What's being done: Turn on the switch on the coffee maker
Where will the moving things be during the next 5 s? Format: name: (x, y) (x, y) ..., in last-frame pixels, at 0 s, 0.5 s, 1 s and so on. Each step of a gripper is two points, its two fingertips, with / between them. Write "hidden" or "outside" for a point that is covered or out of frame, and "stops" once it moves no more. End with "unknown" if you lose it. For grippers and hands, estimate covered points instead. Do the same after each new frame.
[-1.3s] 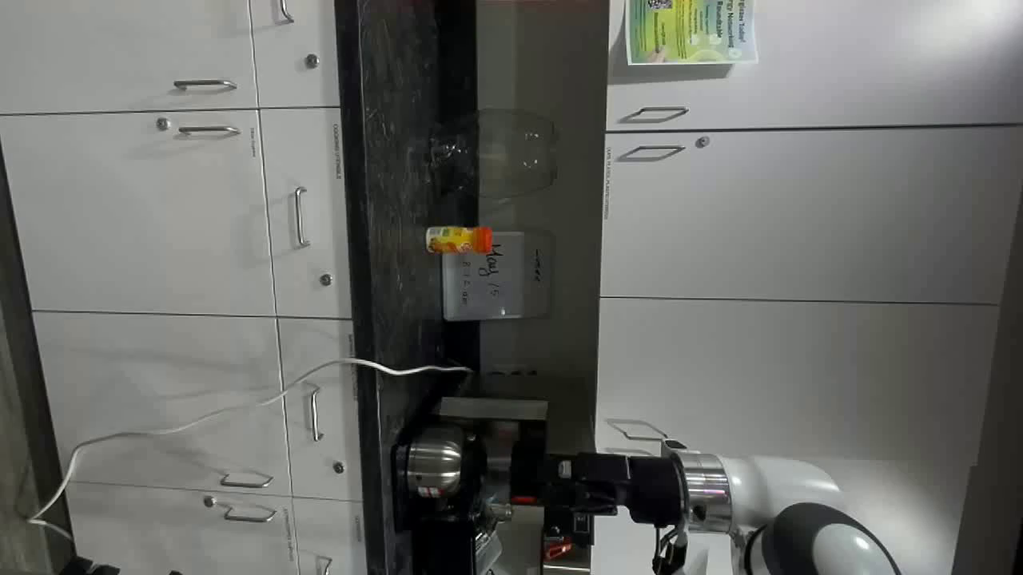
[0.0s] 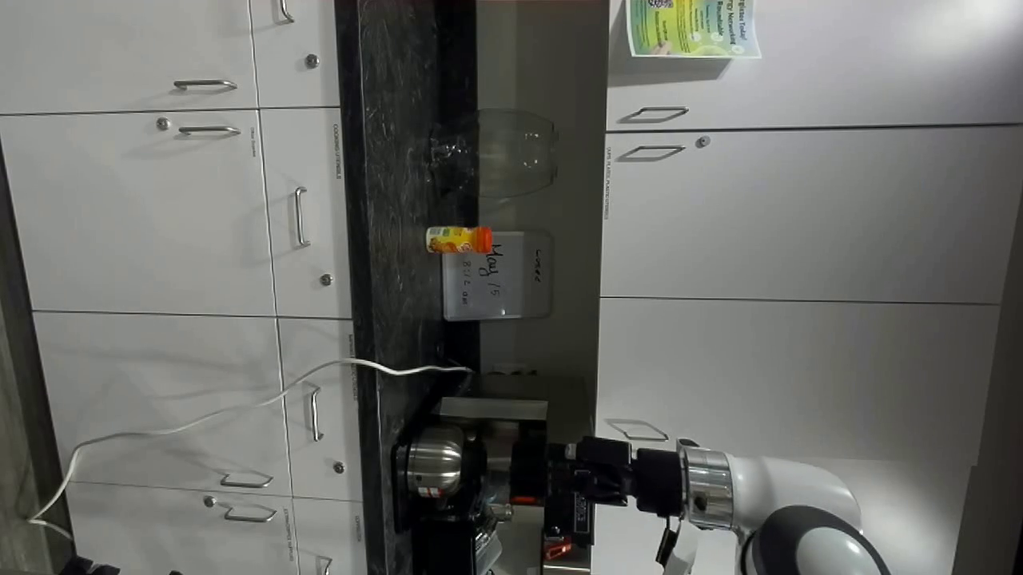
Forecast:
gripper: (553, 477)/(547, 452) (573, 472)/(568, 440) (582, 500)/(577, 462) (581, 510)/(575, 472) (580, 491)/(575, 470) (577, 482)/(576, 481) (566, 489)/(566, 489) (569, 493)/(569, 492) (569, 490)/(569, 490) (564, 485)/(564, 485) (562, 485)/(562, 484)

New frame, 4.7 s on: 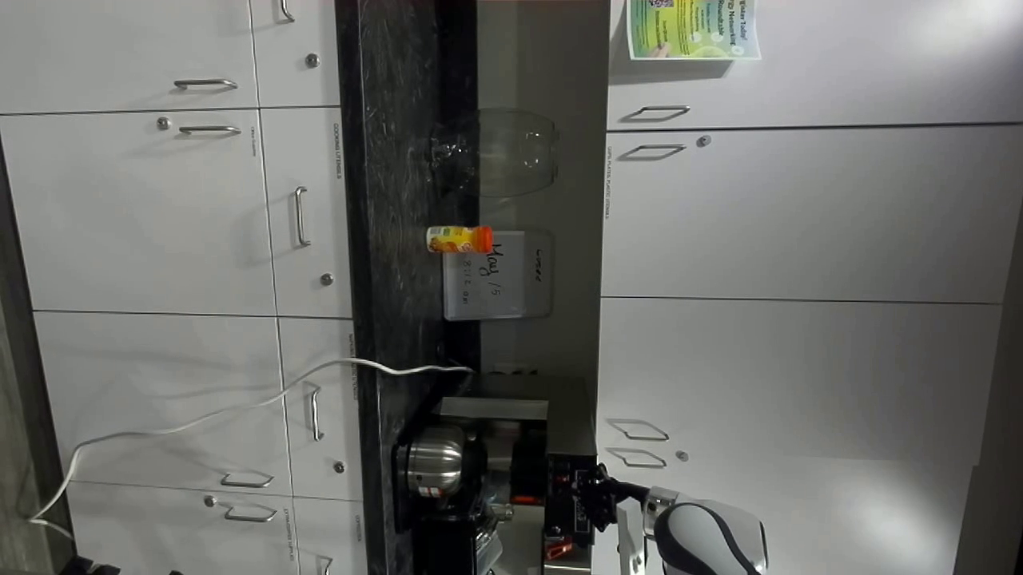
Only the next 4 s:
gripper: (564, 486)/(563, 485) (561, 483)/(561, 482) (560, 481)/(560, 480) (560, 480)/(560, 479) (562, 479)/(562, 479) (563, 478)/(563, 477) (579, 471)/(579, 471) (581, 479)/(581, 478) (580, 491)/(580, 473)

